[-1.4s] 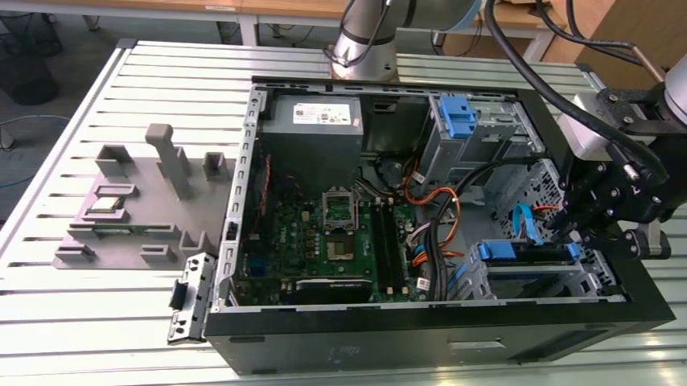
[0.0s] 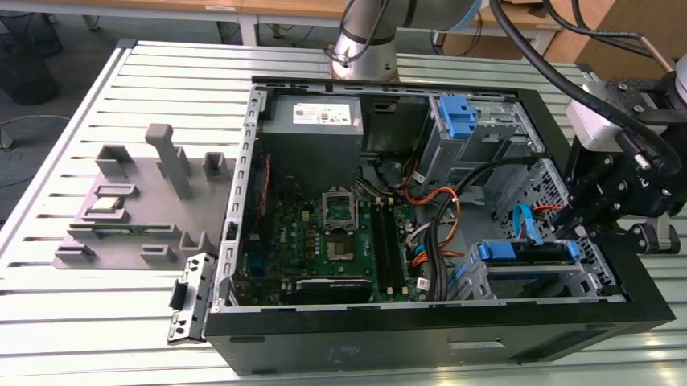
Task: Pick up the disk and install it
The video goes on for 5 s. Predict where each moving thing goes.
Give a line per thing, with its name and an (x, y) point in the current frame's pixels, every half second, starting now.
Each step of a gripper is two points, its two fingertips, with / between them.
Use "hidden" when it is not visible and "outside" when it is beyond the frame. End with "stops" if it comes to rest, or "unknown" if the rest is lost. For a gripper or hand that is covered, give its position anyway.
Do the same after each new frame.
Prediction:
gripper: (569, 222)/(575, 234) (570, 221)/(575, 234) (569, 220)/(575, 232) (569, 219)/(574, 231) (569, 219)/(574, 231) (569, 219)/(574, 231) (567, 215)/(572, 227) (564, 210)/(569, 221) (561, 205)/(566, 216) (560, 200)/(565, 211) (562, 198)/(567, 209)

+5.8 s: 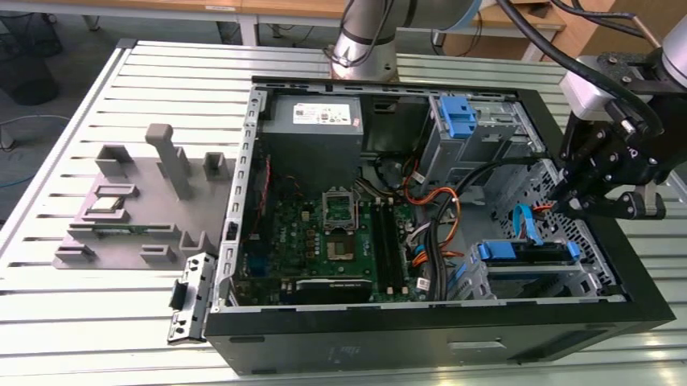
gripper: (565, 196)/(570, 207) (565, 195)/(570, 207) (563, 192)/(571, 208) (565, 189)/(573, 206) (572, 189)/(580, 206) (580, 189)/(588, 206) (580, 192)/(588, 208) (577, 194)/(585, 211) (577, 194)/(585, 211) (579, 198)/(582, 206) (579, 199)/(582, 205)

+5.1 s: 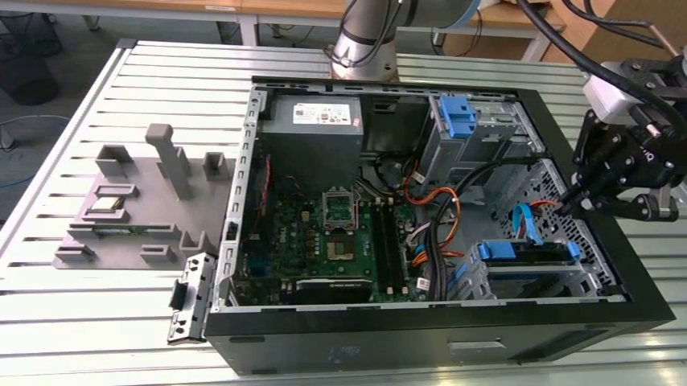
gripper: (579, 199)/(582, 205) (578, 200)/(580, 206) (577, 200)/(580, 206) (577, 200)/(580, 206) (572, 201)/(575, 207) (571, 203)/(574, 209) (574, 208)/(576, 214) (575, 213)/(578, 219) (577, 216)/(579, 223) stops

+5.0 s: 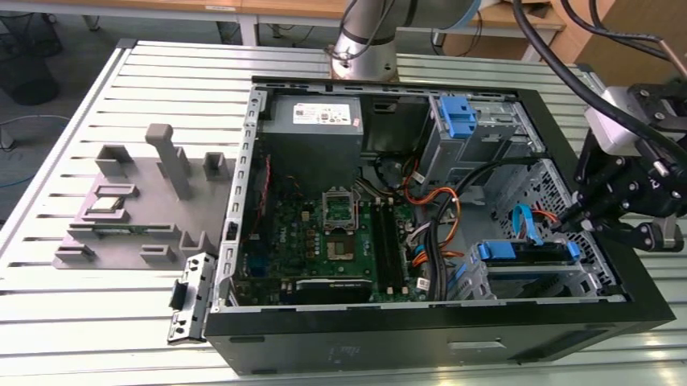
gripper: (578, 218)/(580, 224) (581, 226)/(583, 231) (577, 229)/(579, 235) (577, 230)/(579, 236) (577, 231)/(579, 237) (577, 231)/(579, 237) (575, 232)/(577, 238) stops

